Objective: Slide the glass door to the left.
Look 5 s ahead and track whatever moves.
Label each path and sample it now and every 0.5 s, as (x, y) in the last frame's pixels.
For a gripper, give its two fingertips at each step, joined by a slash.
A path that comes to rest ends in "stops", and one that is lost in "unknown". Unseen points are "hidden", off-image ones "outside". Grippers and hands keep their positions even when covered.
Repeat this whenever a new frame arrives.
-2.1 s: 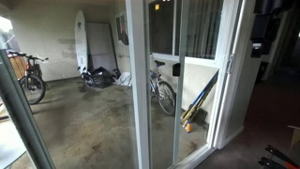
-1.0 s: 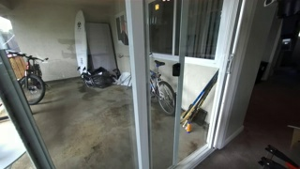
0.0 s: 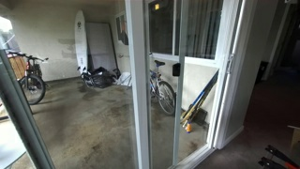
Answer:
gripper: outside/(298, 35) (298, 40)/(298, 36) (291, 39)/(287, 37) (283, 36)/(278, 33) (263, 39)/(257, 35) (264, 39)/(258, 36) (260, 41)/(255, 38) (257, 45)/(252, 43) (249, 47)/(244, 47) (244, 51)/(239, 51) (244, 50)/(241, 51)

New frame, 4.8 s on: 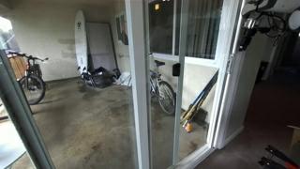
gripper: (244, 50)/(240, 51) (244, 50)/(241, 51) (244, 52)/(241, 53) (242, 59)/(241, 61) (238, 60)/(238, 64) (242, 58)/(242, 60) (236, 56)/(236, 59) (235, 55)/(234, 58) (233, 56)/(232, 58) (233, 56)/(231, 59) (232, 56)/(230, 61)

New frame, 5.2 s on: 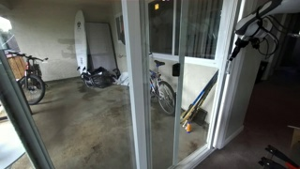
white-framed sliding glass door: (177, 79) (172, 79) (163, 79) (156, 79) (153, 79) (152, 79) (152, 79) (150, 79) (148, 79) (144, 79) (139, 79)
gripper: (232, 56)/(230, 61) (229, 56)/(228, 61) (225, 57)/(223, 62) (221, 58)/(220, 63) (220, 58)/(219, 63) (220, 59)/(219, 63) (220, 58)/(218, 63) (219, 58)/(215, 63) (218, 59)/(214, 63) (216, 59)/(213, 64) (215, 59)/(211, 64)

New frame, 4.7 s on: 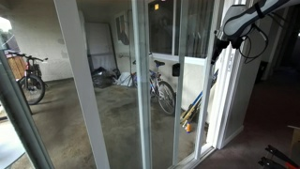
white-framed sliding glass door: (142, 79) (136, 79) (129, 79) (121, 79) (110, 80) (101, 81) (94, 83) (90, 83) (88, 84) stops
gripper: (216, 59)/(212, 64) (214, 59)/(210, 64) (211, 60)/(207, 65) (208, 60)/(203, 67) (204, 60)/(199, 68) (198, 61)/(192, 70) (190, 63)/(183, 73) (182, 64)/(174, 75) (175, 65)/(166, 76) stops

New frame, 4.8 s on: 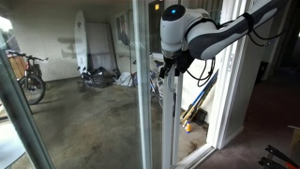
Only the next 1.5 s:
gripper: (175, 65)/(166, 76) (175, 65)/(166, 76) (176, 61)/(166, 71) (184, 68)/(174, 80)

